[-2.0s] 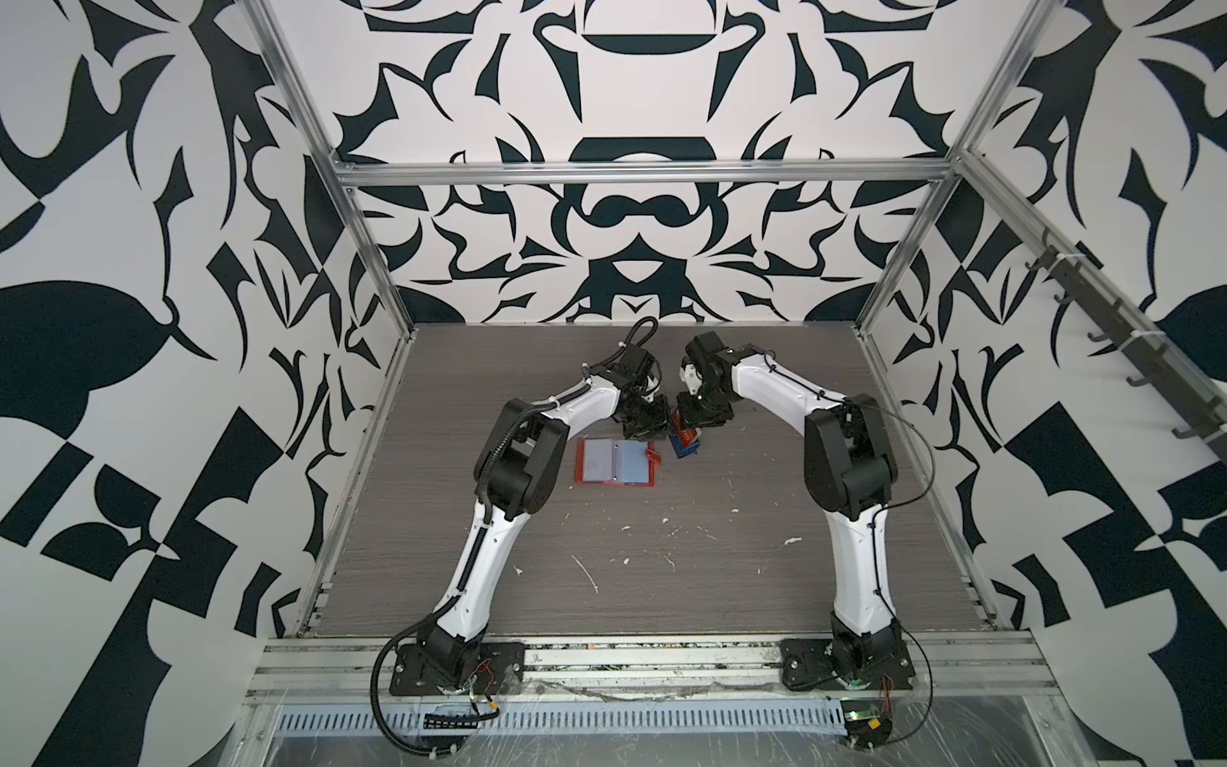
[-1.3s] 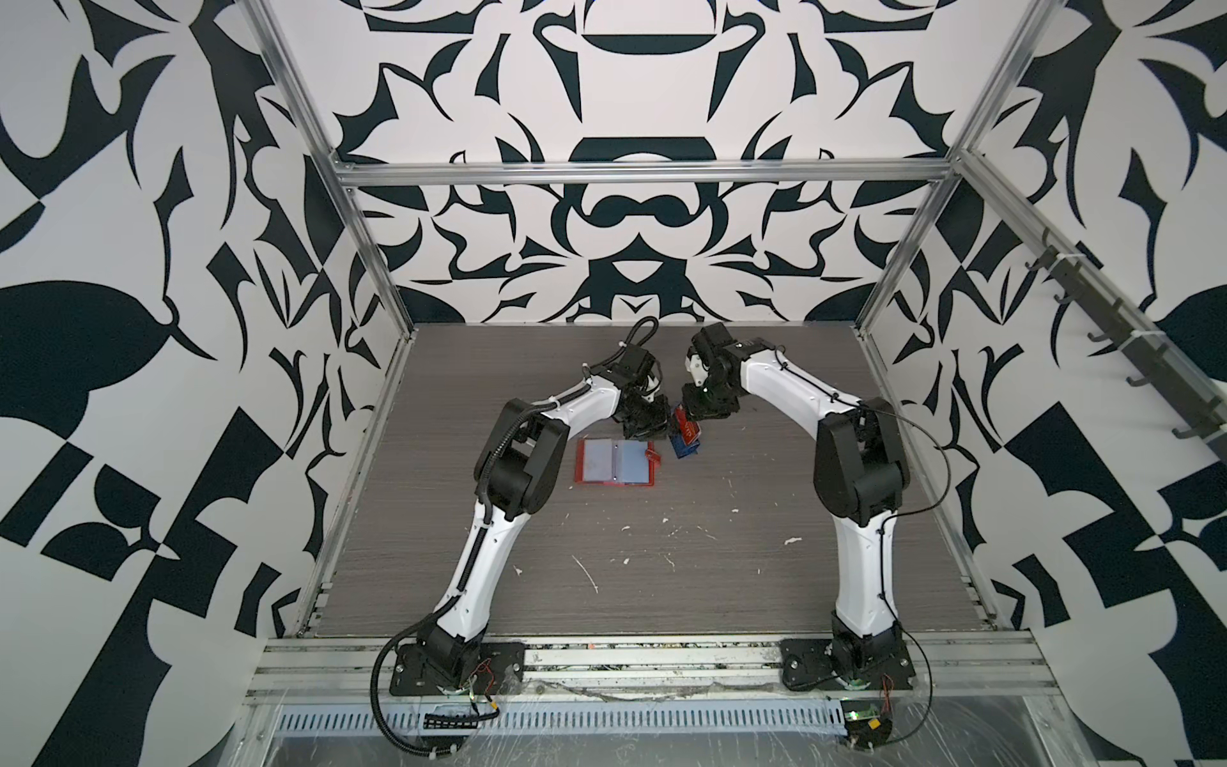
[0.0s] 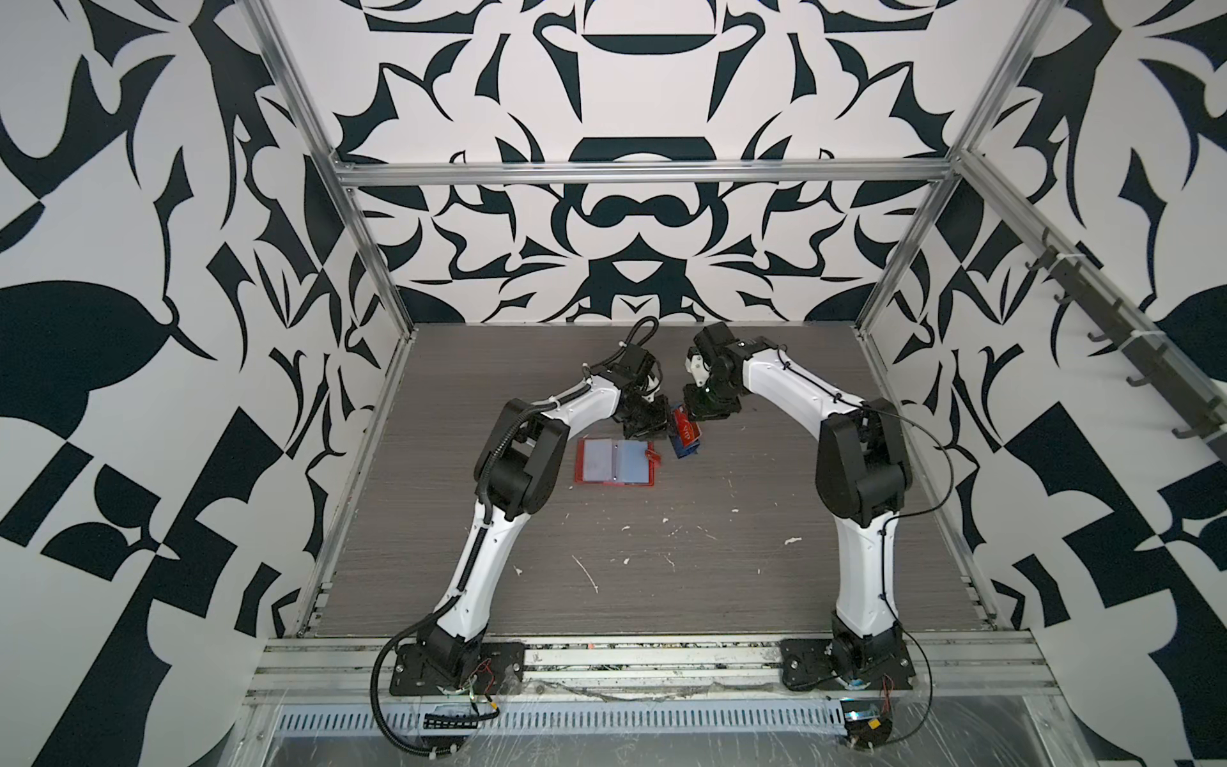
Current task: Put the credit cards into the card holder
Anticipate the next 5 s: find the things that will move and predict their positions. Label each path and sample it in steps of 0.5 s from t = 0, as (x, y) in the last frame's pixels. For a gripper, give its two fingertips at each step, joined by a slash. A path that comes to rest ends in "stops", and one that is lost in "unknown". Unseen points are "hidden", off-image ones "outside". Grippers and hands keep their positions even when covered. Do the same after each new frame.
red credit card: (686, 426) (686, 426) (686, 426) (686, 426) (688, 425) (691, 422) (691, 407) (667, 427) (633, 462) (623, 460) (621, 457)
left gripper: (669, 430)/(671, 422) (669, 430)/(671, 422) (669, 430)/(671, 422) (669, 430)/(671, 422) (669, 430)/(671, 422) (669, 430)/(671, 422) (668, 423)/(670, 415) (629, 437)/(631, 430) (575, 464)/(577, 456) stops
right gripper: (692, 420)/(684, 410) (692, 418)/(684, 410) (689, 418)/(681, 410) (688, 418)/(681, 410) (689, 417)/(682, 410) (690, 415)/(686, 409) (696, 404)/(694, 398) (674, 424)/(673, 419) (638, 456)/(638, 451) (631, 456)/(631, 450) (629, 453)/(629, 447)

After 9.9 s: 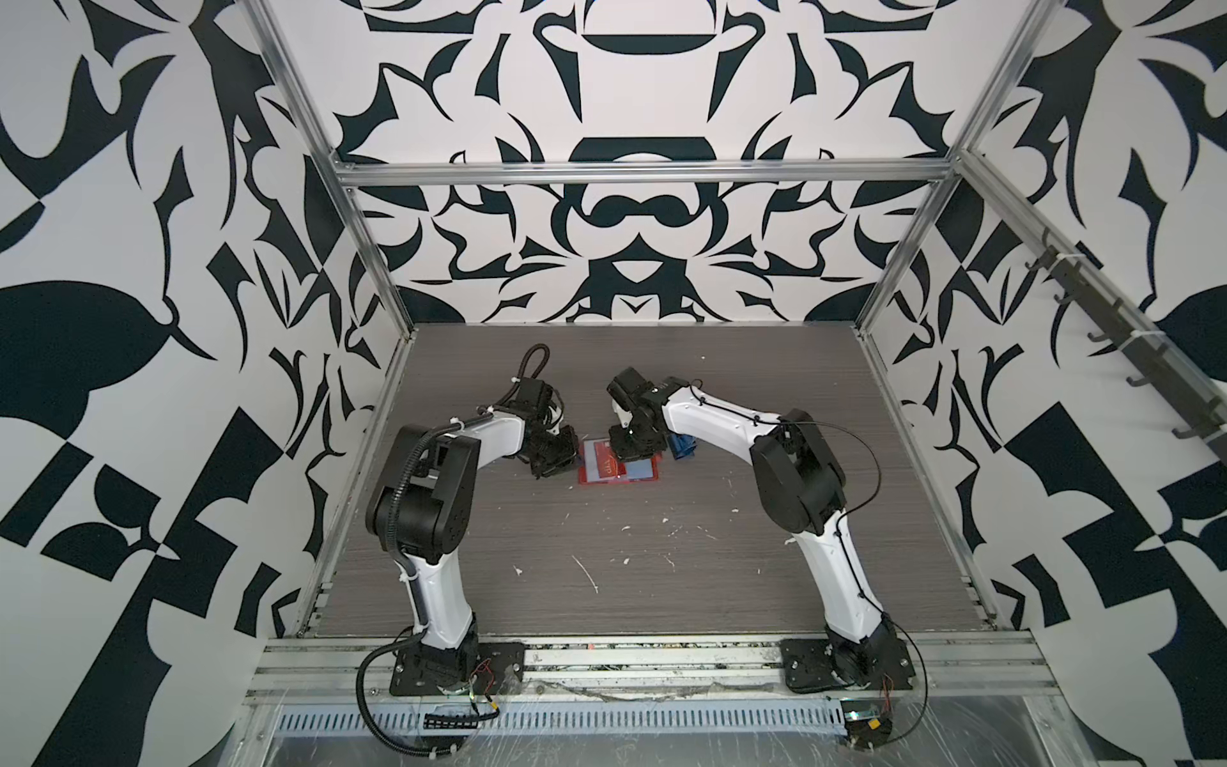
left gripper: (577, 464)/(579, 458) (579, 462)/(582, 458) (584, 454)/(586, 448) (619, 454)/(621, 448) (628, 458)/(630, 453) (628, 458)/(630, 452) (626, 457)/(628, 451) (623, 456)/(625, 451) (621, 453)/(623, 447) (596, 451)/(600, 443) (599, 455)/(603, 449)
right gripper: (619, 460)/(613, 453) (616, 462)/(612, 456) (635, 464)/(632, 456) (646, 469)/(642, 461) (646, 470)/(642, 462) (647, 470)/(643, 463) (648, 471)/(644, 464) (648, 472)/(644, 464) (638, 466)/(635, 458) (606, 468)/(604, 462) (620, 452)/(617, 445)

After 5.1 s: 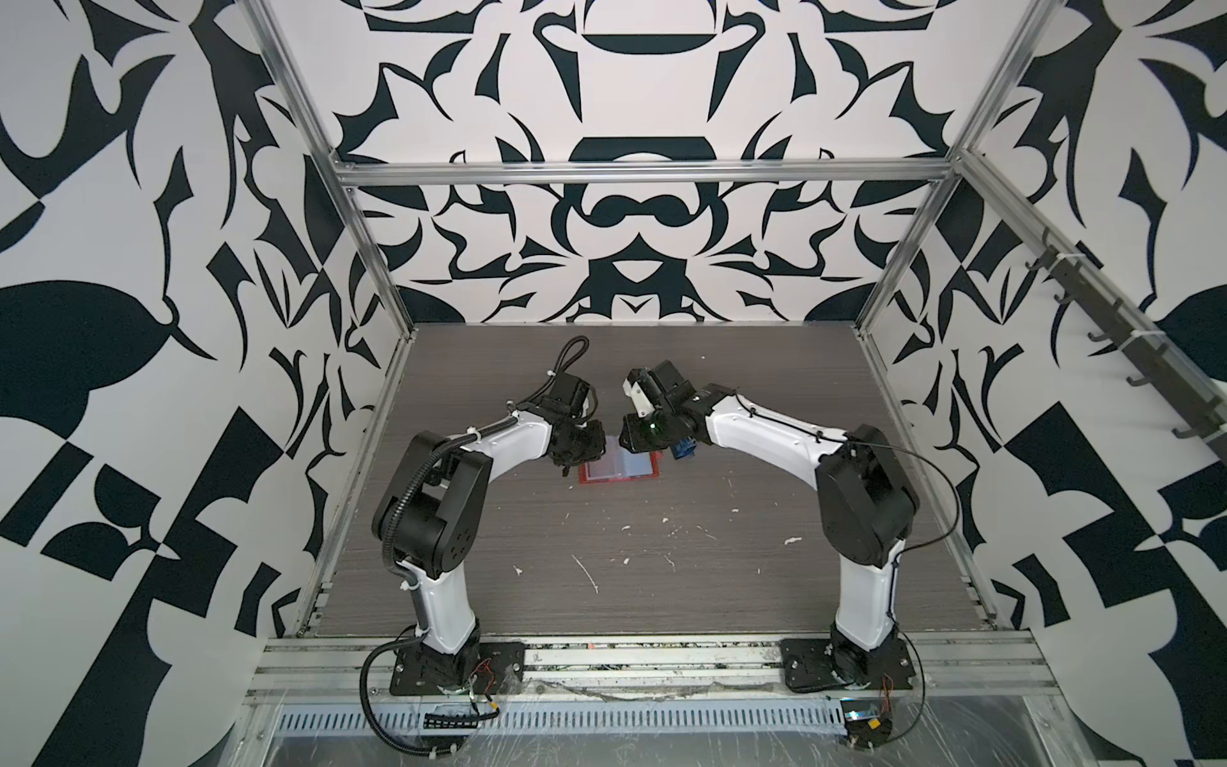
blue credit card: (681, 430) (681, 430) (681, 430) (681, 430) (682, 430) (683, 430) (683, 430) (683, 430) (684, 428) (688, 426) (694, 408)
left gripper: (600, 456)/(604, 451) (650, 419)/(652, 411) (660, 426)/(662, 419) stops
right gripper: (623, 449)/(619, 441) (684, 425)/(681, 414) (689, 425)/(687, 412) (684, 426)/(682, 413) (684, 426)/(681, 414) (684, 426)/(681, 414) (684, 426)/(681, 414) (686, 424)/(681, 414) (686, 422)/(681, 412) (686, 418)/(683, 410) (696, 405)/(692, 399)

